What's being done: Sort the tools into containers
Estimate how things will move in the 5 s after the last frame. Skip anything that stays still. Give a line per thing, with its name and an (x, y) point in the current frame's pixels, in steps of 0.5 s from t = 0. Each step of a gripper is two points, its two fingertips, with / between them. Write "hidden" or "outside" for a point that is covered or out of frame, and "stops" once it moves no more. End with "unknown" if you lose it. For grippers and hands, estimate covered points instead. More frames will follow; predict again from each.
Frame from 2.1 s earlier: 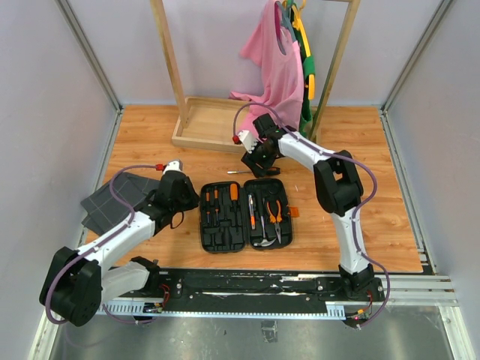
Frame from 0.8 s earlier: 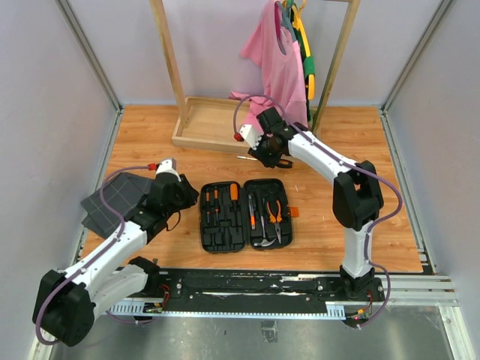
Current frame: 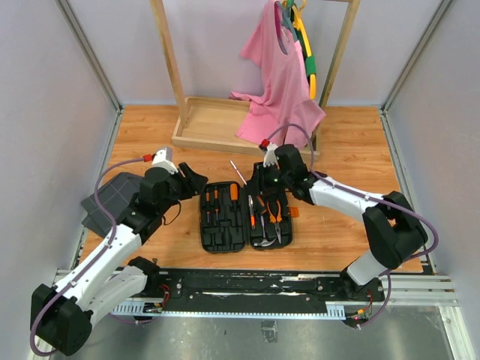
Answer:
black and orange screwdriver: (249, 187) (230, 198) (223, 198) (221, 197) (218, 197) (213, 198) (211, 204) (211, 209) (215, 213) (220, 217) (225, 220)
robot's left gripper: (195, 180)/(206, 177) (205, 178)/(215, 175) (211, 178)/(220, 175) (218, 176)/(218, 176) (217, 176)/(217, 176) (211, 179)/(212, 179) (210, 184)/(210, 184) (209, 190)/(210, 190) (214, 193)/(214, 193) (221, 197)/(221, 197) (226, 202)/(226, 202)
robot's right gripper: (244, 190)/(249, 189) (225, 197)/(229, 197) (217, 198)/(221, 198) (214, 196)/(217, 196) (212, 193)/(220, 192) (231, 186)/(250, 178) (259, 200)/(281, 189) (268, 199)/(291, 190) (268, 206)/(291, 197) (272, 205)/(295, 196) (284, 199)/(309, 192)

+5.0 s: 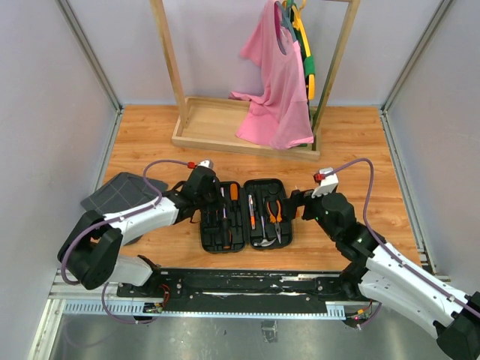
robot's left gripper: (226, 203)/(226, 202) (225, 204)/(227, 204) (224, 203)/(228, 202) (209, 189)/(214, 188) (194, 200)/(199, 198) (198, 201)/(202, 200) stops
robot's right gripper: (285, 199)/(310, 193) (289, 197)/(315, 193) (291, 196)/(318, 194) (282, 197)/(307, 195) (269, 197)/(293, 193) (246, 200)/(261, 195) (228, 209)/(235, 206) (226, 220)/(233, 218) (223, 224)/(228, 222) stops

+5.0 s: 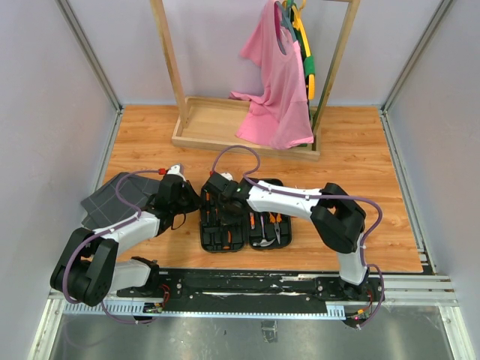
black and orange screwdriver: (226, 223) (224, 223) (219, 222) (215, 221) (221, 224) (232, 226) (246, 227) (257, 227) stops
open black tool case: (246, 215) (245, 215) (239, 215) (234, 216) (240, 218) (251, 219) (262, 216) (272, 215) stops
robot's left gripper: (200, 200)/(202, 200) (200, 200)/(202, 199) (198, 198)/(199, 198) (194, 197)/(195, 196) (196, 200)/(197, 200) (211, 210)/(212, 210) (223, 216)/(224, 216) (225, 218)/(226, 218) stops
robot's right gripper: (225, 227)/(227, 226) (226, 228)/(228, 228) (221, 229)/(223, 228) (217, 228)/(219, 227) (222, 228)/(224, 227) (243, 231)/(245, 231) (260, 227)/(261, 227) (265, 219)/(270, 217) (259, 228)/(265, 225) (259, 229)/(262, 227) (260, 231)/(263, 230)

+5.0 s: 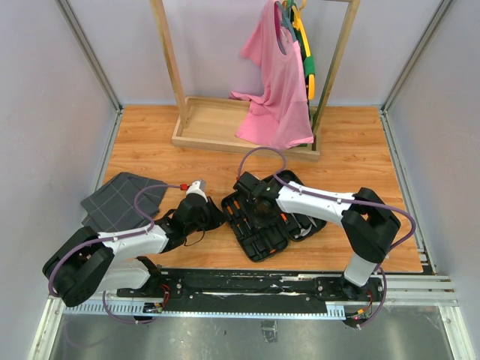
robot's right gripper: (260, 231)/(263, 230) (260, 233)/(262, 231) (260, 236)/(263, 234) (259, 235)/(264, 232) (251, 236)/(264, 228) (254, 214)/(278, 202) (263, 211)/(283, 203) (258, 216)/(261, 215) (261, 228)/(264, 227) (261, 229)/(261, 229) (262, 231)/(262, 231)

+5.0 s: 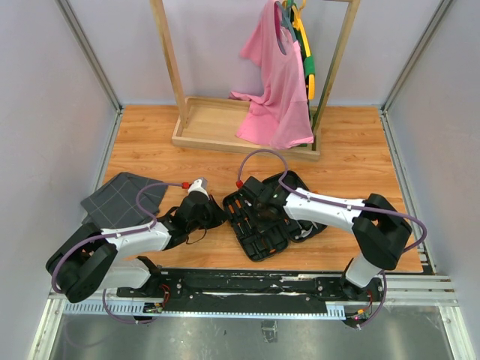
black and orange screwdriver: (259, 227) (258, 227) (256, 227) (251, 226) stops
open black tool case: (275, 216) (273, 216) (272, 215) (267, 215) stops
robot's left gripper: (228, 216)/(229, 216) (228, 216)/(229, 216) (227, 215)/(228, 214) (221, 213)/(222, 213) (217, 208)/(224, 207) (231, 202)/(234, 201) (237, 200)/(237, 200) stops
robot's right gripper: (262, 231)/(262, 231) (261, 233)/(261, 233) (258, 233)/(259, 233) (253, 232)/(253, 231) (248, 231)/(249, 231) (249, 231)/(249, 231) (249, 231)/(249, 231) (249, 231)/(249, 231) (249, 231)/(249, 231) (249, 231)/(249, 230) (258, 232)/(261, 231)

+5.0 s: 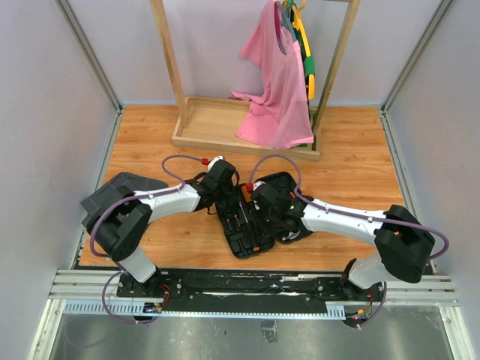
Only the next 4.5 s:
black and orange screwdriver: (248, 225) (248, 225) (248, 225) (248, 225) (248, 224) (247, 223) (247, 221) (246, 219) (245, 218) (244, 216)
robot's left gripper: (237, 198)/(238, 198) (237, 198)/(238, 197) (237, 198)/(238, 197) (237, 198)/(238, 197) (237, 198)/(238, 197) (238, 196)/(238, 196) (240, 193)/(241, 193) (243, 193)/(243, 193) stops
robot's right gripper: (260, 233)/(263, 231) (264, 232)/(269, 229) (256, 243)/(261, 240) (251, 238)/(257, 236) (251, 238)/(254, 236) (252, 238)/(255, 237) (252, 237)/(253, 236) (250, 236)/(252, 235) (248, 235)/(250, 234) (246, 233)/(248, 233)

